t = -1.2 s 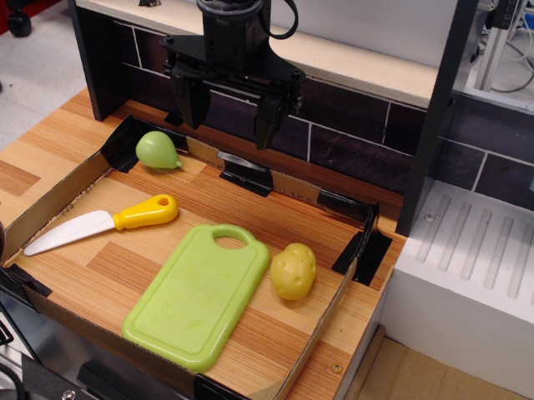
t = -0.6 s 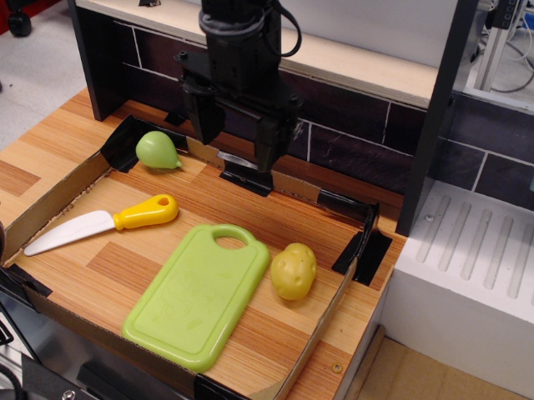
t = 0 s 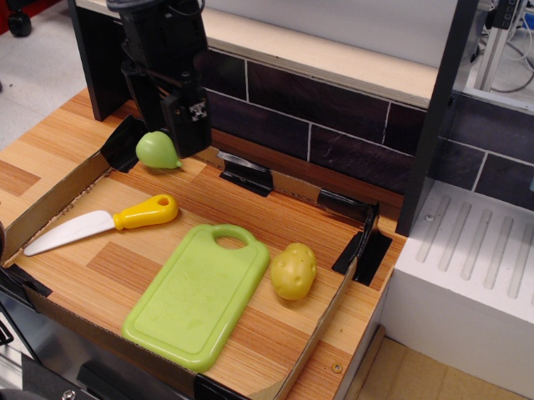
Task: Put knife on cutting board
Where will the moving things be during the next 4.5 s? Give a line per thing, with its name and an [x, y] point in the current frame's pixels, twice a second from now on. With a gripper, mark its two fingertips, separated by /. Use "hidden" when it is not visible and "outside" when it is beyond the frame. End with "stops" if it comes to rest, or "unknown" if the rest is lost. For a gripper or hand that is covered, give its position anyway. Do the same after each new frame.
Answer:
toy knife with yellow handle: [108, 223] [108, 223] [108, 223] [107, 220] [106, 218] [111, 220] [145, 206] [174, 215] [191, 231] [190, 257]
black robot gripper: [156, 133]/[190, 155] [134, 146]/[160, 175] [119, 168]/[143, 200] [128, 183]/[149, 212] [136, 198]/[155, 223] [143, 199]/[160, 219] [174, 183]/[196, 201] [192, 186]/[220, 200] [200, 199]/[233, 210] [194, 227]/[230, 237]

